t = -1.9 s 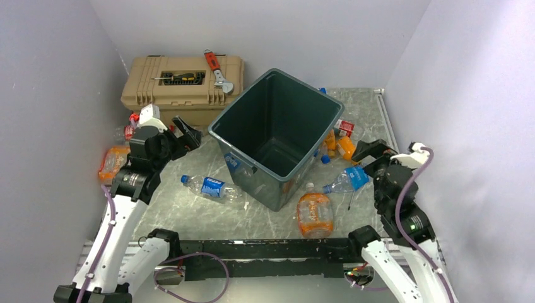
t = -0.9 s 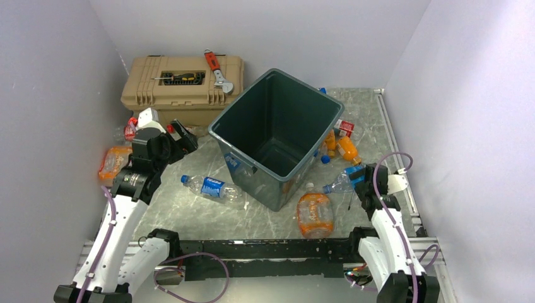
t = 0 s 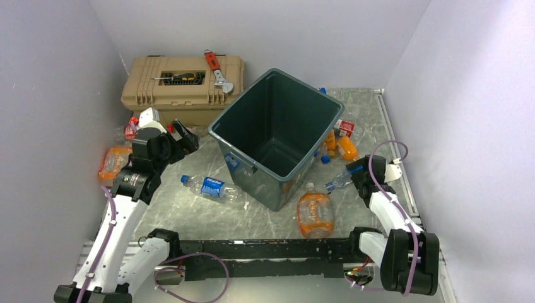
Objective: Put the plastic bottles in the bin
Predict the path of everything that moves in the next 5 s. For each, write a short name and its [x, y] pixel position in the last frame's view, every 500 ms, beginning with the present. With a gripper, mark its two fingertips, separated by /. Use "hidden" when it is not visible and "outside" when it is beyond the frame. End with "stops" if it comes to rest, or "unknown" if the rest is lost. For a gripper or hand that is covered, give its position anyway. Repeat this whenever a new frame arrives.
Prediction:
crumpled clear bottle with light blue label: [352, 174] [355, 172] [381, 154] [406, 125] [380, 107] [348, 102] [312, 98] [293, 92] [275, 86] [269, 84] [274, 88]
robot's left gripper: [175, 148]/[197, 137] [175, 148]/[197, 137] [175, 149]/[197, 137] [165, 106]/[184, 98] [203, 82]/[201, 95] [264, 99]/[259, 120] [287, 111]/[282, 133] [295, 136]/[290, 151] [288, 136]/[287, 145] [252, 90]/[260, 98] [258, 118]/[268, 123]
robot's right gripper: [351, 166]/[360, 184] [360, 169]/[361, 170] [383, 153]/[383, 154] [412, 126]/[412, 126] [385, 109]/[384, 108] [366, 96]/[366, 96] [320, 98]/[320, 98] [309, 102]/[309, 102] [312, 115]/[309, 98] [355, 135]/[366, 123] [363, 157]/[376, 165]

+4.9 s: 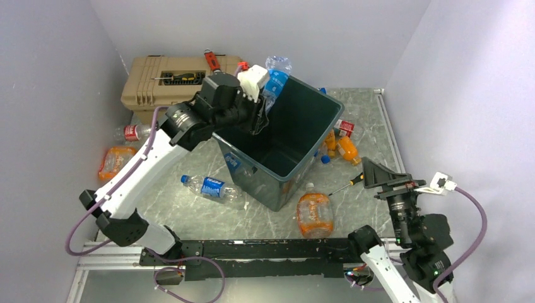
crumpled clear bottle with light blue label: [274, 85] [277, 111] [279, 136] [282, 161] stops
orange juice bottle with barcode: [348, 150] [348, 150] [348, 150] [348, 150] [348, 150] [348, 150] [348, 150] [347, 150] [347, 150] [359, 142] [374, 123]
robot's left gripper: [258, 116]/[268, 121] [248, 121]/[269, 136] [218, 107]/[245, 121] [166, 111]/[198, 109] [156, 120]/[187, 117] [163, 122]/[193, 121] [166, 123]/[195, 123] [167, 123]/[196, 124] [168, 123]/[197, 124] [165, 123]/[195, 124] [155, 124]/[185, 124]
robot's right gripper: [364, 156]/[378, 163] [354, 166]/[365, 181] [350, 163]/[367, 178] [339, 164]/[359, 180] [350, 151]/[366, 169] [351, 151]/[366, 168] [346, 144]/[365, 156] [339, 143]/[358, 151] [340, 151]/[355, 157] [349, 139]/[364, 146] [377, 115]/[391, 126]

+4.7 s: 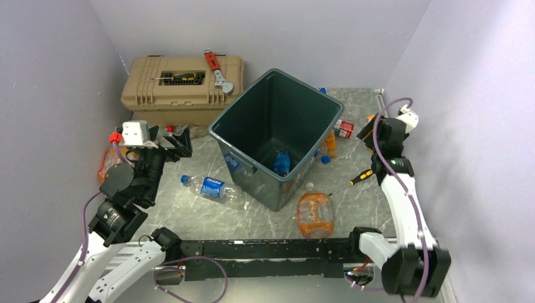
orange juice bottle with barcode: [370, 133] [378, 114] [353, 111] [336, 110] [330, 113] [319, 114] [310, 114] [311, 113] [312, 116] [305, 113] [285, 94]
robot's left gripper: [159, 124]/[189, 124] [165, 118]/[193, 124] [282, 118]/[289, 140] [311, 128]/[311, 161] [300, 122]/[311, 157] [290, 114]/[305, 148] [296, 117]/[306, 141] [300, 124]/[311, 151] [302, 129]/[308, 144] [300, 130]/[306, 144] [277, 114]/[287, 127]
robot's right gripper: [365, 129]/[381, 140] [364, 115]/[376, 114] [346, 115]/[343, 104] [319, 121]/[310, 108] [312, 124]/[304, 113] [315, 123]/[306, 113] [305, 125]/[297, 116] [305, 123]/[298, 114] [306, 126]/[298, 116] [311, 132]/[304, 121] [328, 132]/[329, 122]

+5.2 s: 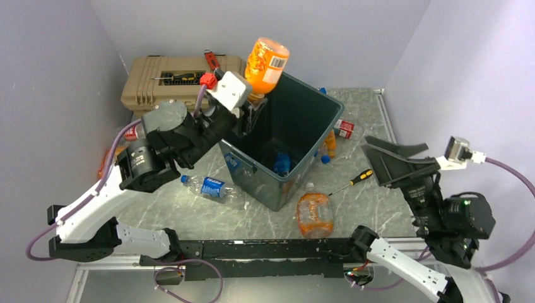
orange juice bottle with barcode: [265, 69] [280, 104] [279, 126] [256, 156] stops
clear Pepsi bottle with blue cap: [318, 144] [318, 144] [318, 144] [318, 144] [318, 144] [318, 144] [318, 144] [318, 144] [317, 143] [319, 138] [346, 120]
robot's left gripper: [254, 87]/[267, 99] [261, 118]/[270, 127] [261, 116]/[282, 134] [221, 94]/[250, 106] [185, 108]/[216, 112] [170, 113]/[201, 115] [172, 114]/[203, 116] stops
robot's right gripper: [364, 142]/[367, 135] [367, 159]/[378, 170] [364, 170]/[376, 184] [359, 165]/[377, 179] [342, 157]/[363, 171] [343, 165]/[358, 183] [340, 154]/[342, 171] [326, 151]/[328, 167] [323, 150]/[324, 160] [326, 149]/[326, 156] [352, 135]/[353, 141]

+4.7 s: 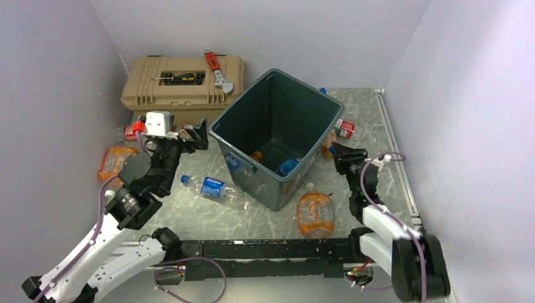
clear Pepsi bottle with blue cap: [324, 134] [368, 106] [329, 105] [296, 144] [284, 135] [271, 122] [272, 115] [271, 109] [262, 94] [284, 79] [282, 106]
robot's left gripper: [175, 115]/[206, 117] [171, 114]/[203, 116] [182, 89]/[214, 105] [226, 109]/[231, 159] [244, 110]/[244, 154] [278, 107]/[275, 144] [278, 101]/[278, 121] [279, 97]/[282, 116] [267, 82]/[278, 96] [295, 74]/[303, 79] [300, 75]/[315, 89]
robot's right gripper: [333, 143]/[334, 148] [375, 132]/[378, 138] [365, 122]/[373, 120] [340, 166]/[343, 158] [332, 143]/[335, 138] [315, 121]/[319, 116] [307, 117]/[311, 113] [318, 134]/[327, 116] [359, 171]/[375, 156] [345, 165]/[361, 165] [350, 167]/[366, 175]

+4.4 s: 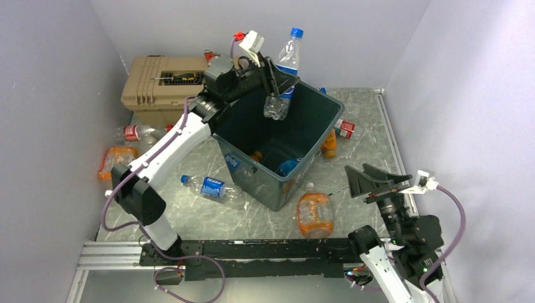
clear Pepsi bottle with blue cap: [284, 75] [282, 103] [281, 130] [279, 152] stops
small orange bottle: [329, 144] [329, 144] [329, 144] [329, 144] [329, 144] [329, 144] [329, 144] [329, 143] [329, 144] [331, 146] [343, 141]
robot's left gripper: [291, 73]/[299, 78] [300, 75]/[315, 89] [232, 61]/[259, 76] [171, 113]/[201, 113] [164, 126]/[193, 124] [174, 128]/[202, 127] stops
robot's right gripper: [348, 165]/[364, 163] [349, 167]/[366, 175] [353, 168]/[370, 176] [341, 163]/[358, 177] [346, 154]/[357, 172] [338, 144]/[350, 160] [326, 142]/[339, 155] [325, 145]/[332, 152] [324, 146]/[334, 156] [324, 149]/[330, 155] [337, 141]/[343, 147]

